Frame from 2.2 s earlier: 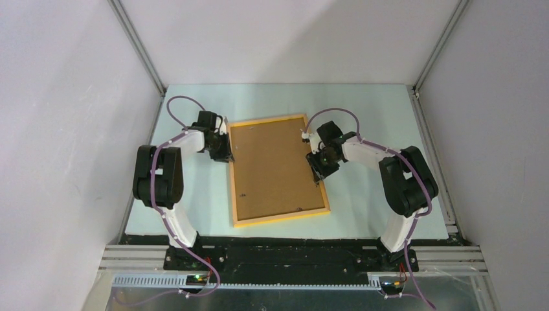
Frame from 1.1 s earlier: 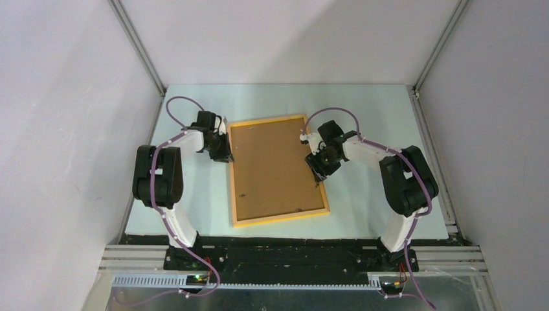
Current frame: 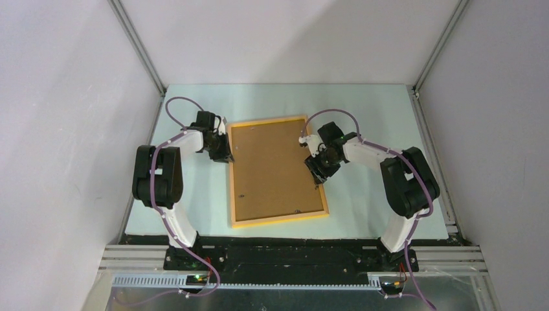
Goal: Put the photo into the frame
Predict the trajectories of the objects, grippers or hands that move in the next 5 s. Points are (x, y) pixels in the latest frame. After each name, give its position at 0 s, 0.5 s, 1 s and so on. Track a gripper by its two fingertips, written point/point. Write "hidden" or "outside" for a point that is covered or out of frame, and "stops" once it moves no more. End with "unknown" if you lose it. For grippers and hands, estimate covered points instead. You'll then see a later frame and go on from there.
wooden picture frame: (274, 168) (275, 169) (280, 172) (285, 178) stops
robot's left gripper: (231, 161)/(233, 160) (232, 162)/(234, 161) (237, 161)/(240, 161) (246, 162)/(249, 162) stops
robot's right gripper: (317, 184)/(324, 176) (324, 172)/(334, 168) (322, 154)/(333, 150) (320, 143)/(331, 140) (326, 149)/(337, 146) (326, 151)/(338, 148) (324, 149)/(334, 147) (328, 148)/(334, 147) (329, 149)/(335, 148) (329, 153)/(336, 150) (329, 153)/(339, 153)

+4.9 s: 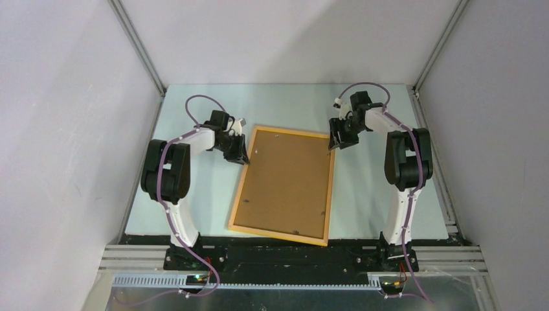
wooden picture frame: (286, 181) (286, 181) (286, 181) (295, 178) stops
robot's left gripper: (247, 164)/(249, 163) (247, 163)/(249, 163) (247, 163)/(249, 163) (252, 168)/(256, 167) (250, 157)/(261, 157) (252, 154)/(263, 154) (252, 154)/(261, 154) (253, 154)/(259, 154) (253, 153)/(257, 154) (251, 153)/(262, 154) (245, 161)/(259, 163)
robot's right gripper: (329, 149)/(339, 148) (327, 168)/(337, 167) (328, 176)/(333, 174) (337, 160)/(338, 160) stops

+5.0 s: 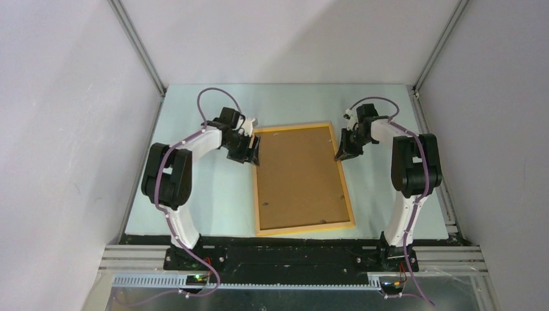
wooden picture frame: (298, 177) (304, 167) stops
robot's left gripper: (245, 162)/(259, 165) (250, 177)/(263, 183) (254, 173)/(267, 178) (255, 171)/(268, 176) (255, 171)/(268, 178) (255, 175)/(267, 183) (257, 177)/(264, 181) (257, 177)/(262, 181) (252, 176)/(264, 185) (243, 159)/(258, 164) (253, 167)/(266, 169)

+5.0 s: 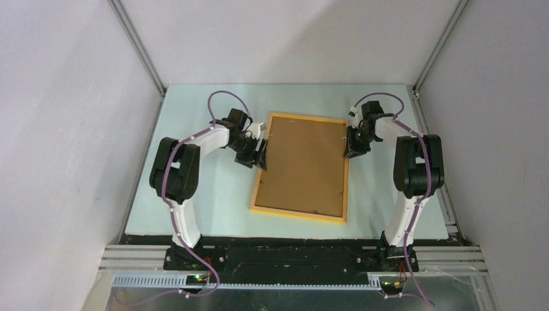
wooden picture frame: (305, 165) (307, 164) (310, 164) (304, 171) (293, 174) (289, 174) (289, 174) (289, 175) (289, 176) (294, 172) (296, 170)
robot's left gripper: (253, 167)/(266, 169) (260, 179)/(270, 181) (259, 177)/(267, 184) (238, 151)/(252, 157) (230, 156)/(246, 162) (218, 157)/(235, 162) (224, 152)/(239, 155) (233, 153)/(248, 155) (236, 158)/(249, 159) (236, 171)/(248, 174) (236, 174)/(248, 178)
robot's right gripper: (345, 157)/(348, 157) (347, 148)/(347, 148) (343, 139)/(343, 139) (328, 140)/(328, 140) (306, 138)/(306, 138) (298, 144)/(306, 133) (327, 142)/(343, 136) (346, 178)/(362, 176) (344, 180)/(359, 178) (342, 154)/(357, 154) (339, 146)/(353, 145)

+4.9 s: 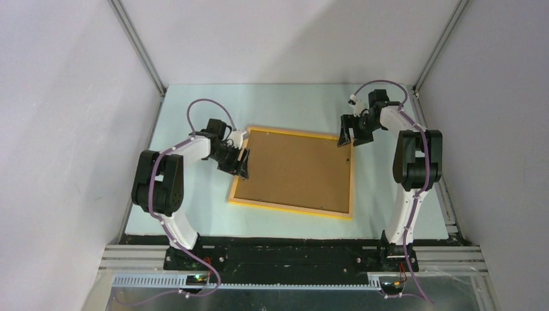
robot's left gripper: (236, 174)/(248, 178) (237, 174)/(247, 178) (236, 174)/(245, 177) (236, 174)/(242, 176) (236, 174)/(240, 176) (231, 172)/(244, 178) (230, 157)/(244, 163) (238, 152)/(247, 154) (241, 153)/(245, 154) stops
robot's right gripper: (339, 146)/(353, 145) (345, 149)/(359, 150) (344, 149)/(358, 150) (344, 149)/(357, 150) (344, 149)/(357, 150) (345, 150)/(358, 152) (349, 159)/(363, 160) (349, 160)/(363, 161) (349, 160)/(363, 161) (347, 160)/(361, 162) (346, 160)/(358, 161)

